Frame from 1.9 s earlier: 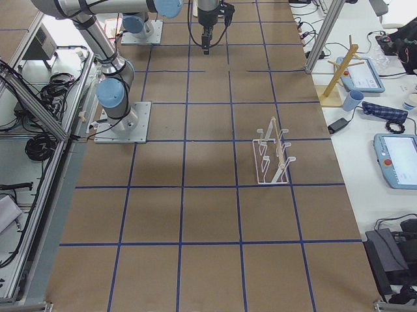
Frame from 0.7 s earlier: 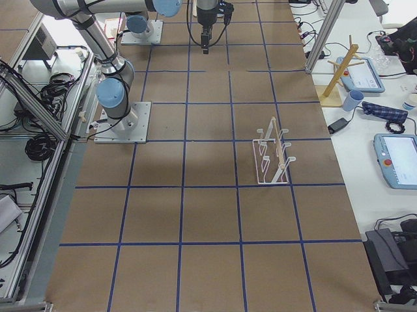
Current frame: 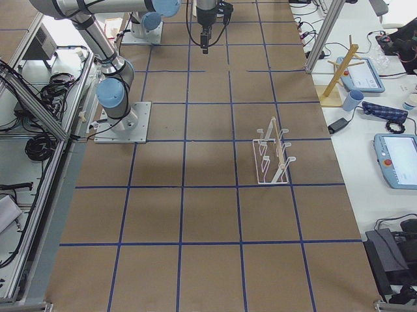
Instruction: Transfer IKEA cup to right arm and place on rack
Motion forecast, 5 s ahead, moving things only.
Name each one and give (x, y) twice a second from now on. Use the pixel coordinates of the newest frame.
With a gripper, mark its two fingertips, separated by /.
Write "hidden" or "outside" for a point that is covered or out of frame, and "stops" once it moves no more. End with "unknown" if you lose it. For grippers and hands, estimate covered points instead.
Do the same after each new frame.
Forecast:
robot's right gripper: (209, 40)/(205, 54) (209, 39)/(206, 52) (210, 42)/(207, 56) (221, 34)/(217, 52) (229, 18)/(225, 39) (230, 11)/(226, 33) (228, 2)/(226, 23) (225, 2)/(225, 22) outside/(224, 18) outside/(217, 14) outside/(216, 14)

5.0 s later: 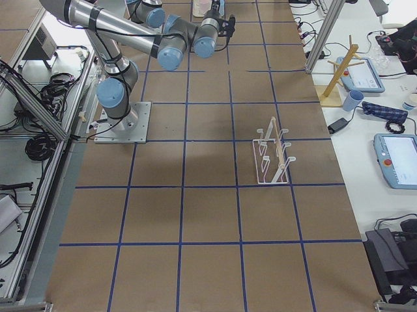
robot's left gripper: outside outside outside outside (215, 2)/(215, 2) (214, 1)/(213, 0) outside stops
robot's right gripper: outside/(216, 14) outside/(217, 14) outside/(217, 14) outside/(215, 14) outside/(212, 12) outside/(213, 14) outside/(211, 11) outside/(209, 7) outside/(208, 3) stops

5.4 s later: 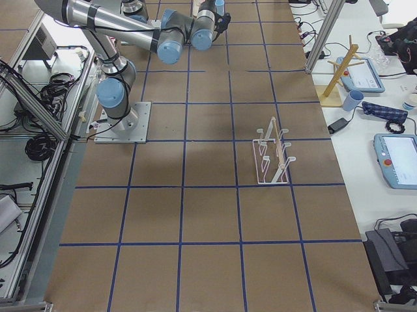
yellow cup: hidden hidden hidden (212, 13) (214, 46) (219, 76) (233, 98) (244, 114) (249, 120) (255, 126) (256, 130)
robot's left gripper: (213, 0)/outside outside outside outside outside outside outside stops
robot's right gripper: outside/(208, 0) outside outside/(213, 0) (220, 12)/(214, 25) (220, 41)/(216, 54) (219, 68)/(219, 79) (232, 93)/(235, 103) (247, 103)/(252, 112) (255, 110)/(260, 119) (256, 116)/(261, 127) (258, 121)/(262, 131)

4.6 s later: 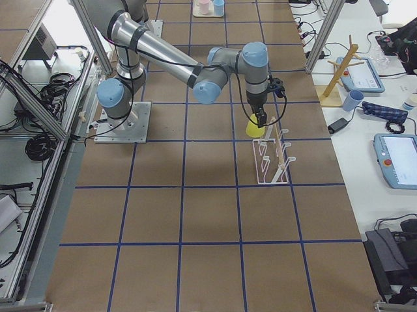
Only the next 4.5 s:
yellow cup: (255, 126) (257, 130) (257, 133) (256, 135) stops
robot's right gripper: (256, 117)/(261, 127) (258, 121)/(262, 132) (258, 127)/(262, 137) (258, 125)/(264, 140) (253, 111)/(259, 127) (230, 77)/(232, 93) (214, 49)/(215, 62) (207, 42)/(207, 55) (201, 44)/(202, 57) (201, 45)/(201, 59)

